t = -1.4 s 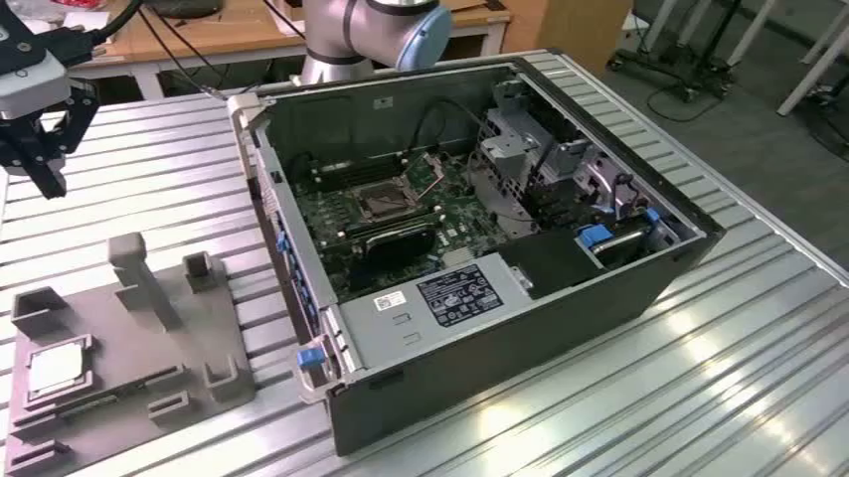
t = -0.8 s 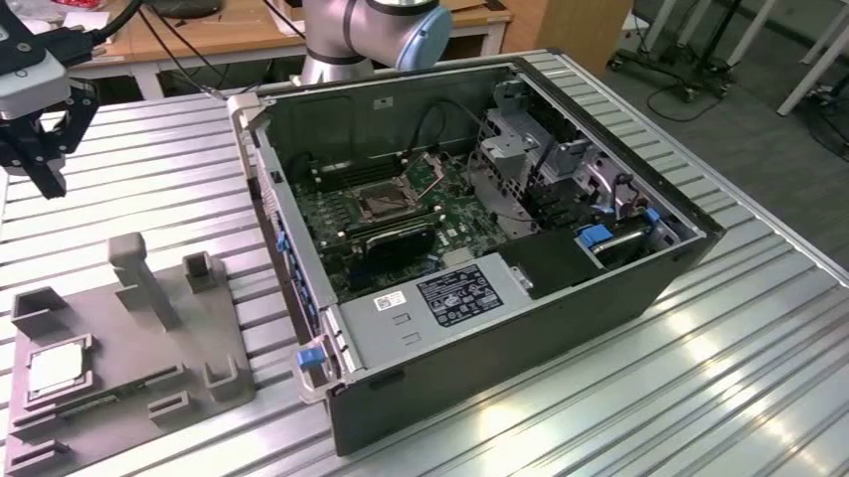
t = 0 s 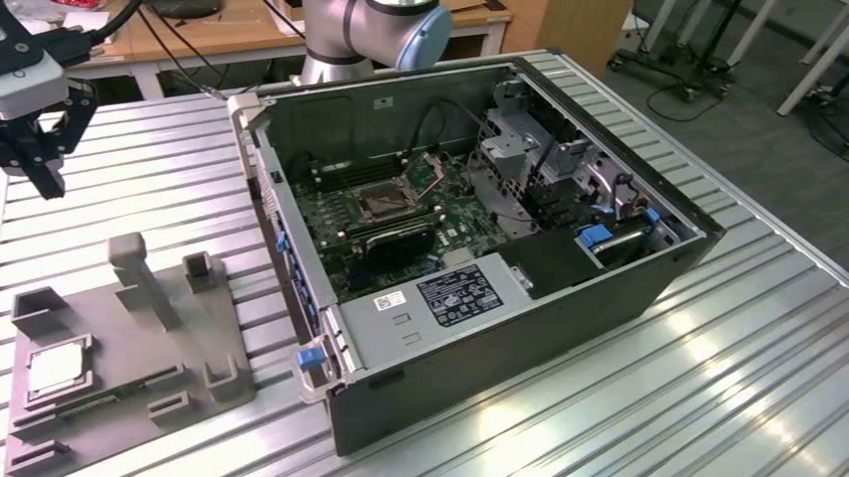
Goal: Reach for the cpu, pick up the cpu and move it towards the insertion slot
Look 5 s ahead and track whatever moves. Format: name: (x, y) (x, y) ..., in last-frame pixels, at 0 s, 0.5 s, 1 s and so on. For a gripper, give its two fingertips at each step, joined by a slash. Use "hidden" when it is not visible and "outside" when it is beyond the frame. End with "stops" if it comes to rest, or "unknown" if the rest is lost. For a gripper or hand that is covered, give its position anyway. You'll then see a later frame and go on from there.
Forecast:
gripper: (60, 191)/(59, 191) (49, 194)/(49, 194) (36, 197)/(36, 197) (32, 199)/(32, 199) (32, 199)/(31, 199) (31, 199)/(31, 199) (37, 198)/(26, 200) (42, 197)/(21, 201) (43, 202)/(9, 210) (37, 212)/outside (39, 221)/outside

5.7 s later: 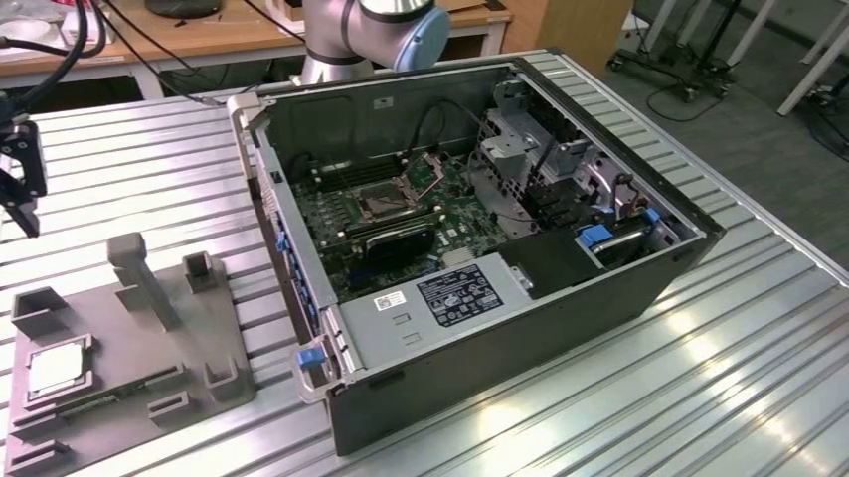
gripper: (36, 230)/outside (36, 233)/outside (36, 233)/outside (36, 235)/outside (37, 243)/outside (39, 251)/outside (39, 252)/outside (39, 257)/outside (43, 272)/outside (51, 281)/outside (57, 288)/outside

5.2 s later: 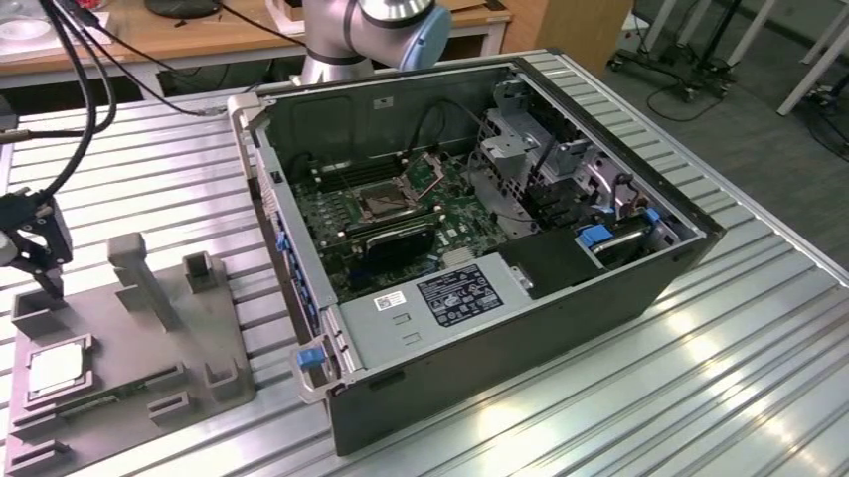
gripper: (59, 290)/outside (66, 298)/outside (70, 304)/outside (73, 309)/outside (76, 314)/outside (77, 314)/(0, 337) (77, 314)/(0, 337) (78, 315)/(2, 338) (80, 321)/(6, 344) (78, 330)/(3, 353) (80, 336)/(6, 359)

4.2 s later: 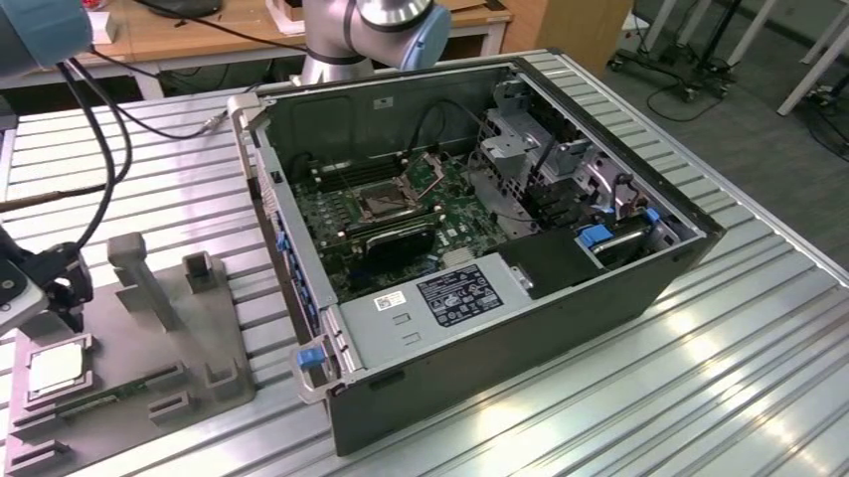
gripper: (79, 324)/(5, 347) (78, 333)/(4, 356) (81, 338)/(7, 361) (85, 342)/(13, 366) (89, 347)/(18, 371) (93, 351)/(23, 375) (95, 355)/(26, 378) (96, 357)/(28, 380) (96, 358)/(30, 381) (93, 360)/(35, 380) (89, 361)/(38, 378)

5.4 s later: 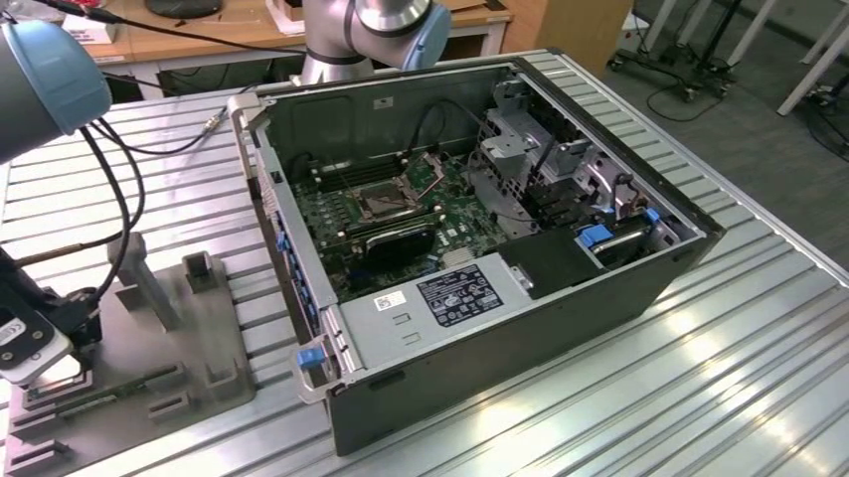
silver square CPU: (54, 366) (52, 364) (50, 362) (48, 359) (47, 358) (46, 357) (43, 354) (38, 349) stops
gripper: (88, 360)/(37, 377) (87, 359)/(36, 376) (85, 357)/(34, 375) (83, 355)/(31, 372) (82, 354)/(30, 371) (82, 354)/(29, 371) (80, 352)/(27, 369) (74, 347)/(20, 365) stops

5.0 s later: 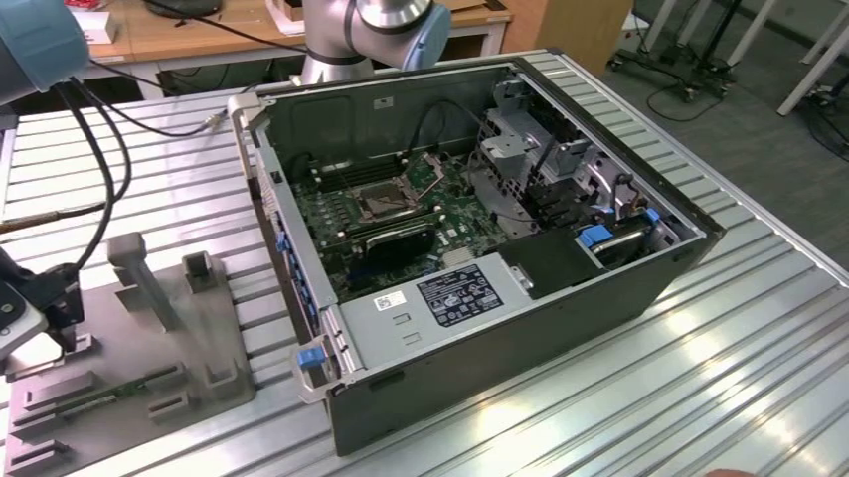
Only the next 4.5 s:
silver square CPU: (33, 346) (29, 342) (26, 339) (26, 339) (26, 339) (26, 339) (25, 338) (24, 336) stops
gripper: (71, 344)/(16, 362) (66, 339)/(10, 357) (66, 338)/(9, 356) (65, 338)/(9, 356) (65, 338)/(8, 356) (65, 338)/(9, 356) (65, 337)/(8, 355) (63, 335)/(6, 353) stops

